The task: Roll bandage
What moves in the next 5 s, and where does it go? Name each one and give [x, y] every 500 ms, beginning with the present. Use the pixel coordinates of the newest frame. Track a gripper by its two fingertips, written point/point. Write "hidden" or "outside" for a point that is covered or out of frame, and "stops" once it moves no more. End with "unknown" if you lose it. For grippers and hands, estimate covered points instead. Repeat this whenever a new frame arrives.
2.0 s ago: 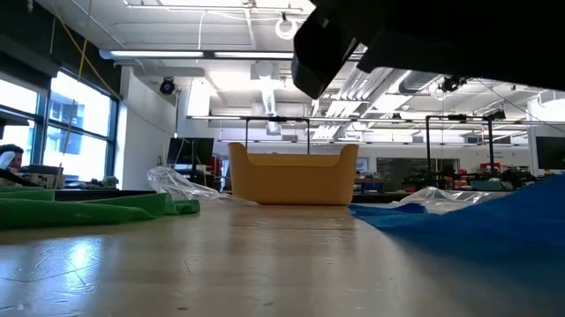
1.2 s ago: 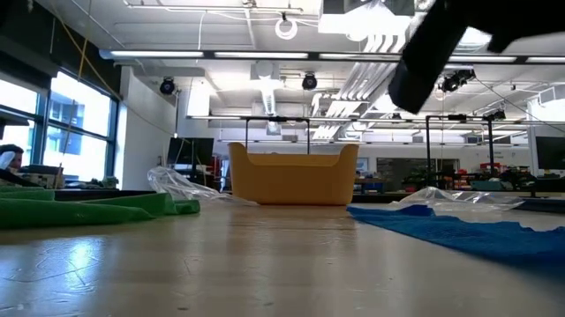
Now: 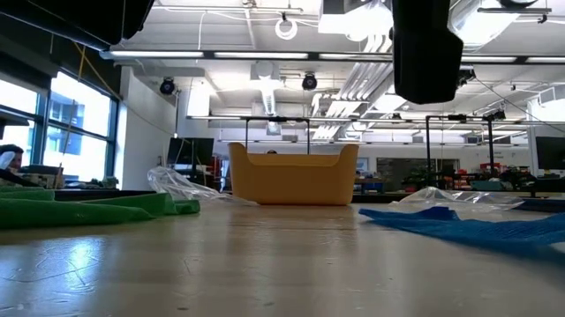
blue bandage: [486, 229] [487, 233] [487, 235] [489, 237] [487, 235] [490, 232] [503, 232] [516, 234] [527, 242] [532, 244] [536, 245]

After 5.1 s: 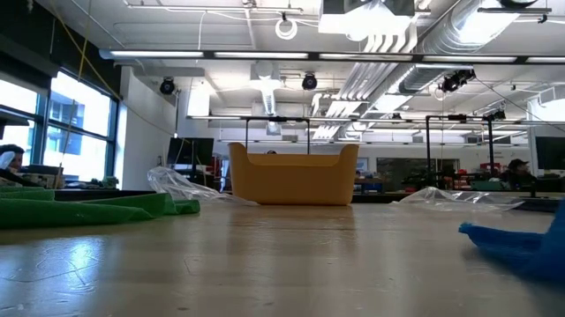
blue bandage: [537, 245] [546, 188] [546, 189] [540, 162] [548, 190] [550, 189] [544, 225] hidden hidden hidden hidden

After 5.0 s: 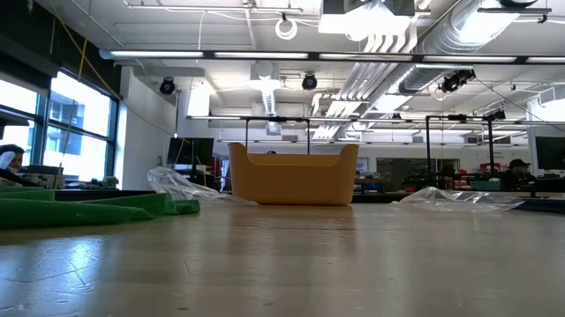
blue bandage: hidden hidden hidden [546, 240] [561, 245] hidden hidden hidden [532, 99] [513, 104] [501, 107]

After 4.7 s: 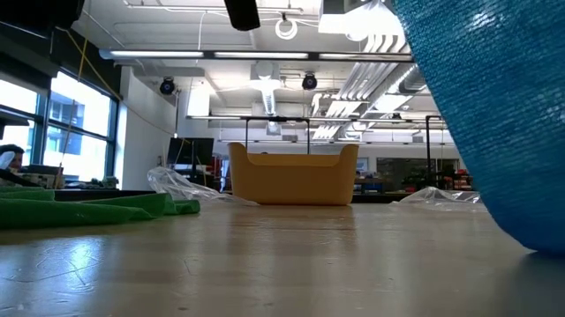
blue bandage: [503, 107] [499, 107] [495, 107] [499, 101] [515, 86] [536, 87] [540, 95] [546, 80] [555, 57] hidden [534, 92]

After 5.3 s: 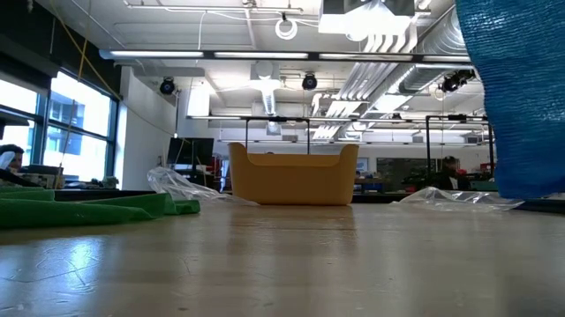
blue bandage: [524, 91] [521, 93] [518, 95] [514, 95] [508, 92] [498, 74] [507, 69] [525, 81] [474, 81] [464, 62] hidden
robot's right gripper: outside outside outside outside outside outside outside outside [502, 23]/[502, 23] [458, 19]/[458, 19] outside

